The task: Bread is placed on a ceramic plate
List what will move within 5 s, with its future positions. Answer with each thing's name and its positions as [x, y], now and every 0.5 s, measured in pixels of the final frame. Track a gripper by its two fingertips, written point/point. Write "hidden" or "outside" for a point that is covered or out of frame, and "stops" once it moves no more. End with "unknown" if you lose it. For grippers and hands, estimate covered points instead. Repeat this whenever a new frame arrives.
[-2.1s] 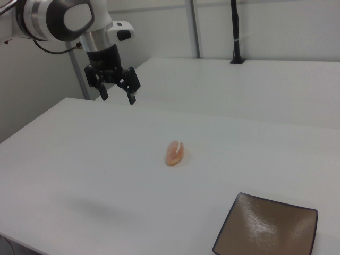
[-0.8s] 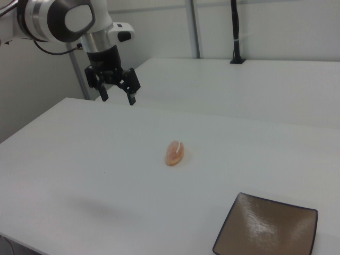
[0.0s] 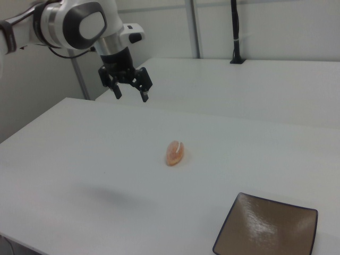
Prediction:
oval bread roll: [175, 153] [175, 153] [175, 153] [175, 153] [175, 153] [175, 153] [175, 152] [175, 143] [174, 134] [172, 124] [164, 112]
gripper: [145, 100]/[121, 98] [163, 102]/[140, 99] [176, 111]/[154, 109] [182, 123]/[160, 121] [185, 139]/[164, 138] [186, 147]/[165, 147] [187, 151]/[167, 152] [182, 154]/[173, 154] [181, 146]/[174, 147] [176, 124]/[169, 124] [168, 111]/[160, 111]

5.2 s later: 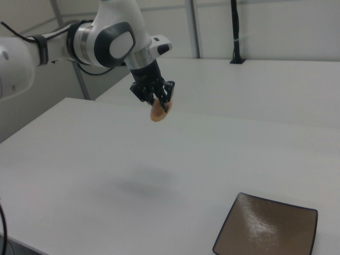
oval bread roll: [161, 108] [188, 125] [212, 153] [236, 185] [253, 211] [258, 223] [261, 232] [262, 232] stops
gripper: [166, 110]/[158, 110] [192, 125]/[181, 126] [224, 156]/[212, 156] [252, 185]/[239, 185] [262, 219]/[249, 218] [267, 234]/[253, 232] [276, 234]/[242, 229] [272, 215]/[237, 211] [229, 152]/[200, 143] [165, 110]/[141, 100] [127, 102]/[105, 95]

